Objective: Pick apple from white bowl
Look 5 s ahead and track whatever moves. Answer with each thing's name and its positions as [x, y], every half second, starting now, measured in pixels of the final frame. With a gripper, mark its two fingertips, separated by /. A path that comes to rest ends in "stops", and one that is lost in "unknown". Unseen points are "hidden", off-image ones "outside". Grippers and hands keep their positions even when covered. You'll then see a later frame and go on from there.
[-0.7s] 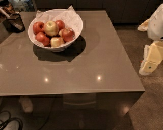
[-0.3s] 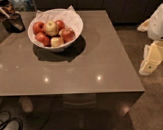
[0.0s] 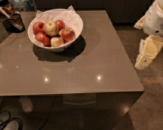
robot gripper: [139, 67]/[135, 26] [131, 58]/[128, 21] [119, 52]/[117, 18] [105, 47]/[103, 15] [99, 45]/[97, 13] [94, 43]/[92, 12] [81, 39]/[78, 9] [77, 37]/[75, 9] [74, 35]/[73, 10] [72, 34]/[72, 12] [71, 36]/[71, 15]

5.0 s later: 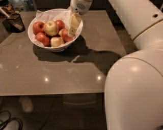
red apple with sticker: [69, 35] [69, 35] [69, 35] [69, 35] [69, 35] [69, 35] [69, 35] [68, 35] [68, 35] [67, 33] [68, 29]
robot gripper: [71, 36]/[71, 15] [69, 37]/[70, 17] [68, 38]/[70, 19] [67, 39]/[69, 21] [67, 40]/[69, 23] [67, 41]/[69, 25] [67, 42]/[70, 27] [68, 42]/[70, 28] [68, 42]/[71, 30] [68, 40]/[70, 29] [68, 37]/[70, 26]

